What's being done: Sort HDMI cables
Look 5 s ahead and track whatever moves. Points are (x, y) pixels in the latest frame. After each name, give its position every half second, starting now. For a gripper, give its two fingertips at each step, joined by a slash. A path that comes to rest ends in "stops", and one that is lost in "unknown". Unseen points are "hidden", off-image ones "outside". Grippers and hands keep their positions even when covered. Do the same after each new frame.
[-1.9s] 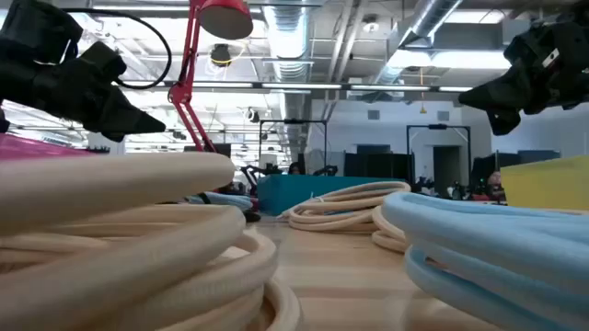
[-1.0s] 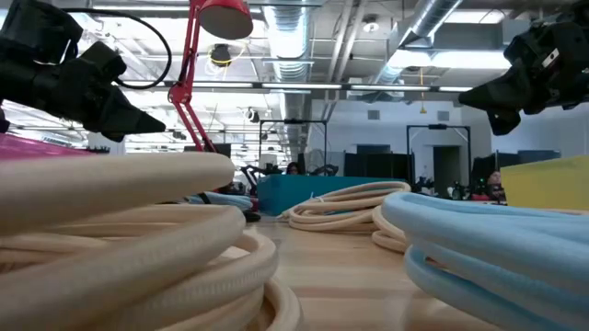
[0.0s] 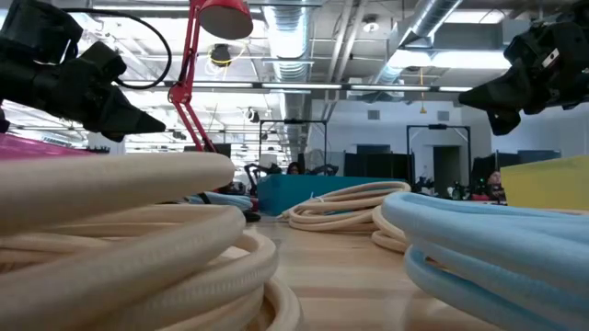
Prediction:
robot's left gripper: (164, 130)/(164, 129) (164, 130)/(164, 129) (164, 130)/(164, 129) (167, 121)/(167, 120) (169, 115)/(169, 114) (175, 72)/(175, 71) (211, 57)/(211, 57) (221, 61)/(221, 60) stops
robot's right gripper: (459, 100)/(459, 100) (459, 100)/(459, 100) (459, 100)/(459, 100) (457, 99)/(457, 99) (457, 93)/(457, 93) (453, 65)/(453, 65) (457, 73)/(457, 73) (475, 123)/(475, 123) (486, 167)/(498, 166) (476, 198)/(491, 193) (491, 224)/(497, 219)

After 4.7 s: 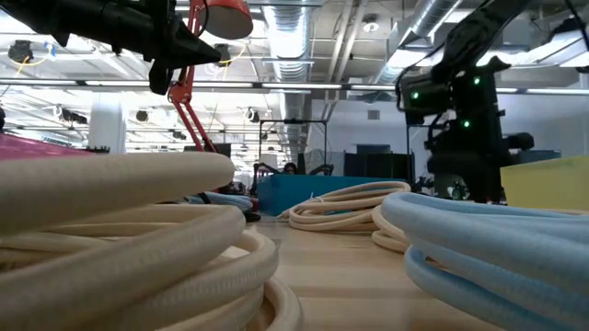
beige coiled cable: hidden hidden (448, 165) (414, 149) (380, 134) (348, 130) (327, 159) (311, 176) hidden (329, 174) hidden
robot's right gripper: (480, 210)/(491, 204) (490, 217)/(490, 216) (456, 157)/(457, 157) (428, 92)/(428, 92) (391, 95)/(392, 95) (359, 148)/(359, 148) (340, 173)/(341, 173) (340, 190)/(340, 190) (337, 186)/(340, 185) (319, 152)/(324, 152) (318, 138)/(330, 141)

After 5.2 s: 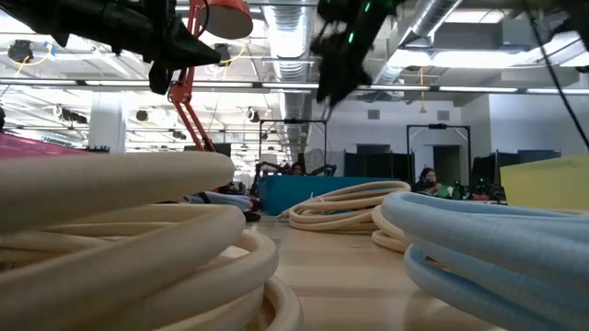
light blue coiled cable: (216, 203) (216, 203) (216, 203) (216, 203) (216, 203) (216, 203) (216, 203) (218, 202) (227, 186) (237, 123) (201, 79)
robot's left gripper: (220, 60)/(220, 59) (219, 62)/(219, 61) (218, 65)/(218, 64) (211, 69)/(211, 68) (200, 83)/(200, 83) (201, 127)/(199, 127) (210, 172)/(203, 172) (210, 207)/(205, 209) (227, 195)/(227, 195) (251, 115)/(252, 113) (211, 24)/(212, 19)
robot's right gripper: (318, 99)/(328, 103) (370, 51)/(371, 52) (401, 36)/(401, 36) (409, 25)/(409, 25) (416, 57)/(416, 57) (417, 62)/(417, 62) (417, 62)/(417, 62) (417, 62)/(417, 62) (419, 65)/(419, 65) stops

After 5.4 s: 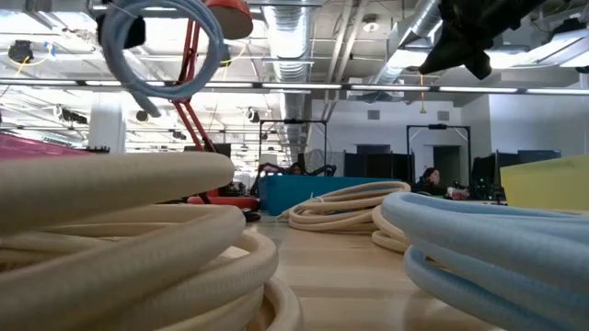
light blue coiled cable: (163, 47) (106, 70) (50, 92) (4, 118) hidden hidden hidden hidden hidden hidden hidden
robot's left gripper: (179, 4)/outside outside outside outside outside outside outside outside outside outside (191, 3)/(191, 2)
robot's right gripper: (419, 72)/(419, 72) (420, 76)/(420, 76) (420, 75)/(420, 75) (420, 75)/(420, 75) (420, 75)/(420, 75) (420, 75)/(420, 75) (420, 75)/(420, 75) (417, 69)/(417, 69) (411, 51)/(411, 51) (411, 51)/(411, 51) (405, 46)/(405, 46)

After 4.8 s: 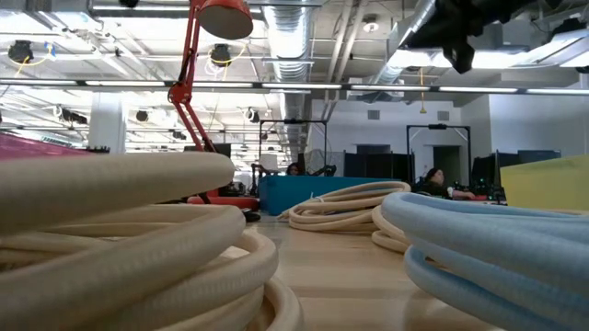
beige coiled cable: (349, 208) (349, 208) (349, 208) (349, 208) (349, 208) (349, 208) (350, 208) (350, 208) (356, 207) (376, 183) (385, 200)
black cable with red strap: hidden hidden hidden hidden hidden hidden hidden hidden hidden (375, 156) (380, 104)
robot's right gripper: (407, 44)/(407, 44) (397, 60)/(397, 60) (367, 65)/(367, 65) (377, 98)/(377, 98) (369, 149)/(384, 154) (354, 189)/(378, 194) (351, 203)/(365, 206) (354, 223)/(368, 225) (360, 217)/(360, 217) (355, 137)/(355, 137) (362, 67)/(362, 67)

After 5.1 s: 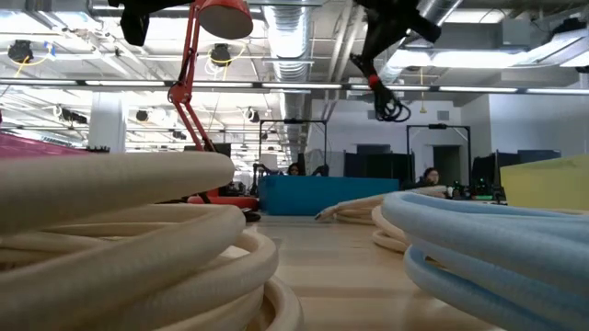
black cable with red strap: (381, 91) (436, 63) (491, 36) (525, 19) hidden hidden hidden hidden hidden hidden hidden
robot's left gripper: outside outside outside outside outside outside outside outside outside outside (204, 19)/(205, 19)
robot's right gripper: (364, 60)/(364, 60) (407, 52)/(407, 52) (469, 27)/(469, 27) (551, 53)/(551, 53) outside outside outside (550, 91)/(553, 101) (396, 63)/(402, 71) (394, 51)/(397, 52) (405, 48)/(405, 48)

